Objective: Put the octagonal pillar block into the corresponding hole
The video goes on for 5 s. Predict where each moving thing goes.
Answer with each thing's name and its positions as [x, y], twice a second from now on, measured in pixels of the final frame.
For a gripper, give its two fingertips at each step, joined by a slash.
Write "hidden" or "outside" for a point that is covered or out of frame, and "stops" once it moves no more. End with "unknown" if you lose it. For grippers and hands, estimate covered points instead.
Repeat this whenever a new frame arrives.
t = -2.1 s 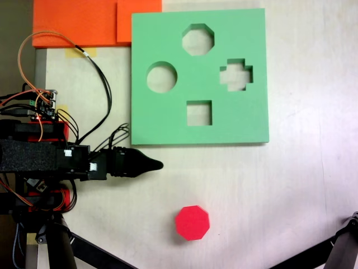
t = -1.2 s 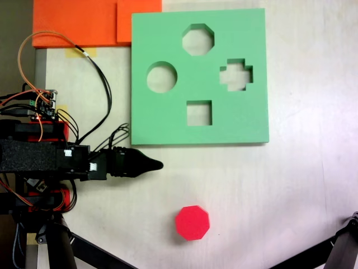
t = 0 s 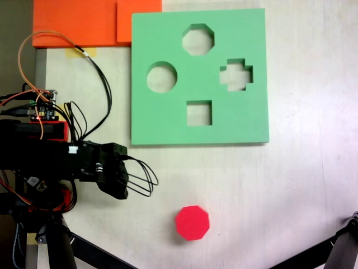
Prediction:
black robot gripper: [123, 160]/[125, 197] [116, 152]/[119, 198] [116, 148]/[117, 194] [124, 162]/[121, 209] [142, 182]/[136, 228] [163, 204]/[156, 251] [180, 212]/[178, 260] [192, 203]/[193, 250] [194, 204]/[195, 251] [194, 205]/[196, 251] [196, 206]/[198, 252]

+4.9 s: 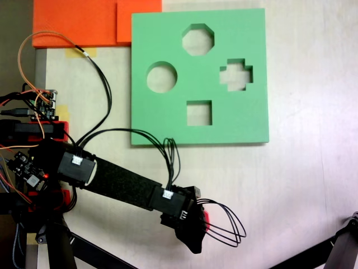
red octagonal pillar block: [192, 222] [192, 222] [192, 222] [192, 222] [191, 222] [189, 225] [185, 230] [182, 233] [182, 227] [191, 210] [206, 167]
black robot gripper: [195, 206]/[197, 252] [197, 206]/[200, 252] [196, 206]/[198, 251] [194, 207]/[196, 249] [192, 208]/[194, 246] [189, 211]/[191, 247] [186, 214]/[187, 250] [184, 216]/[184, 252] [183, 209]/[183, 246] [190, 191]/[190, 230] [200, 149]/[203, 187]

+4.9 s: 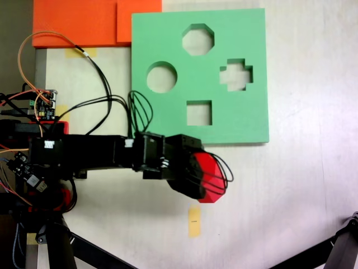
red octagonal pillar block: [205, 177] [209, 124] [196, 89] [183, 68] [189, 58] [204, 41] [198, 30] [192, 27] [194, 30] [198, 35] [197, 34]
black robot gripper: [200, 159]/[202, 198] [200, 108]/[208, 144] [189, 72]/[200, 107] [177, 53]/[189, 86] [181, 43]/[195, 76] [195, 29]/[208, 60] [188, 18]/[202, 48] [183, 13]/[197, 44] [185, 17]/[199, 48] [188, 22]/[201, 53] [188, 21]/[201, 52]

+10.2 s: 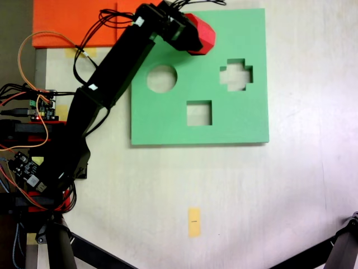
black robot gripper: [184, 21]/[201, 48] [183, 22]/[197, 51] [182, 23]/[193, 54] [181, 24]/[191, 56] [180, 24]/[194, 55] [179, 25]/[196, 54] [179, 25]/[197, 53] [178, 25]/[199, 52] [180, 25]/[200, 55] [183, 26]/[203, 62] [184, 27]/[200, 64]

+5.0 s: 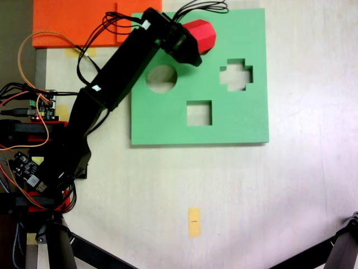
red octagonal pillar block: [195, 38] [195, 37] [197, 35] [197, 28] [182, 30] [170, 32] [167, 35] [158, 53] [169, 45] [174, 56] [184, 66]
black robot gripper: [184, 27]/[200, 64] [183, 26]/[199, 63] [184, 25]/[199, 62] [182, 19]/[199, 58] [168, 22]/[184, 59] [156, 24]/[172, 60] [153, 26]/[167, 63] [156, 34]/[171, 62] [165, 28]/[181, 57] [171, 38]/[187, 68] [182, 47]/[197, 77]

